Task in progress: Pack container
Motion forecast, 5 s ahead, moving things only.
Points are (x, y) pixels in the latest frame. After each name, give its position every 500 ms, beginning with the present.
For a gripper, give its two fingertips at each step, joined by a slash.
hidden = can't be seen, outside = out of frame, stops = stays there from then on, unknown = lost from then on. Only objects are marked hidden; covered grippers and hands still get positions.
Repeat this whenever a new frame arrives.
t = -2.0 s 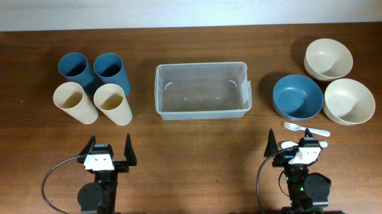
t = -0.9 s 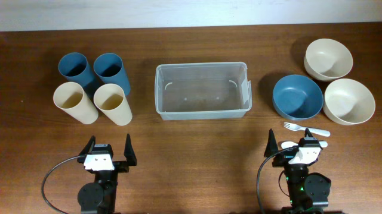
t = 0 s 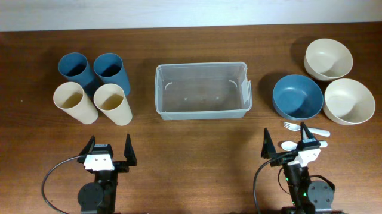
robot's right gripper: (267, 129)/(298, 124) (285, 118)/(320, 119) (280, 99)/(311, 104) (307, 86)/(329, 106) (298, 94)/(313, 117) (307, 98)/(321, 123) (305, 99)/(318, 123) (303, 100)/(314, 124) (304, 102)/(313, 122) (303, 103)/(310, 119) (303, 106)/(309, 119)

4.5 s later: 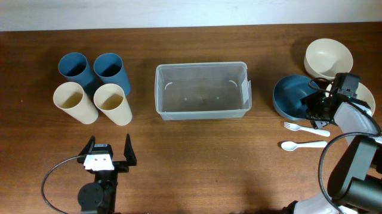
blue bowl: (297, 97) (297, 97) (297, 97) (298, 90) (291, 73) (255, 63) (219, 68) (216, 68) (214, 75) (214, 79) (214, 83)
robot's right gripper: (303, 103)/(310, 119) (303, 106)/(309, 119) (303, 113)/(305, 117) (302, 115)/(302, 115) (310, 91)/(310, 91) (261, 76)/(261, 76) (234, 84)/(234, 84) (233, 76)/(233, 76) (234, 82)/(234, 82) (233, 88)/(233, 88) (232, 93)/(233, 93)

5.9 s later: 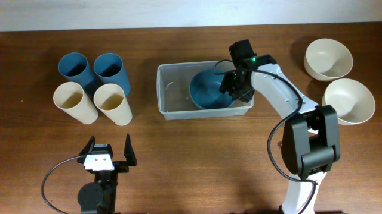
robot's right gripper: (223, 91)/(237, 97) (224, 62)/(246, 72) (317, 67)/(337, 91) (367, 95)/outside (360, 107)/(374, 135) (350, 114)/(363, 139) (349, 114)/(360, 140) (345, 111)/(356, 137) (346, 110)/(357, 134) (342, 106)/(354, 129) (343, 110)/(352, 128)

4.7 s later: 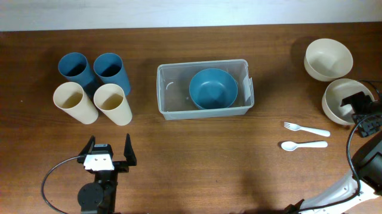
cream bowl: (349, 102) (349, 102) (345, 101) (338, 98) (335, 88) (333, 77) (280, 58) (228, 64) (218, 70) (215, 75) (214, 78)
robot's right gripper: (342, 107)/(354, 130) (342, 111)/(352, 128) (344, 118)/(348, 125) (344, 124)/(344, 124) (348, 115)/(348, 115) (341, 99)/(341, 99) (291, 75)/(291, 75) (247, 75)/(247, 75) (237, 80)/(237, 80) (236, 84)/(236, 84) (235, 86)/(236, 86)

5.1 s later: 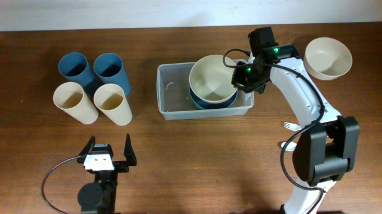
cream bowl: (214, 79) (213, 82) (212, 86) (212, 86) (212, 86) (212, 86) (212, 86) (213, 86) (217, 86) (221, 81) (224, 75)
robot's right gripper: (235, 86)/(236, 87) (235, 87)/(235, 87) (233, 86)/(236, 88) (224, 72)/(234, 77) (188, 82)/(208, 82) (184, 91)/(206, 86) (188, 89)/(205, 85) (183, 94)/(198, 89) (191, 93)/(194, 92) (193, 89)/(193, 89) (198, 83)/(198, 83)

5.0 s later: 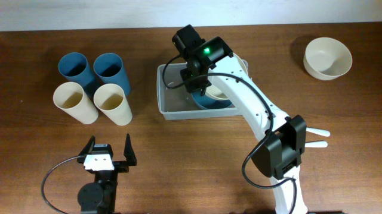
cream bowl: (224, 75) (224, 77) (223, 78) (221, 79) (220, 80) (219, 83) (216, 87) stops
robot's right gripper: (198, 83)/(198, 83) (200, 85)/(200, 85) (199, 88)/(199, 88) (196, 89)/(196, 89) (196, 90)/(196, 90) (197, 93)/(197, 93) (194, 95)/(201, 92) (194, 95)/(205, 90) (214, 55)/(248, 50) (335, 45)/(362, 66) (344, 55)/(362, 79)

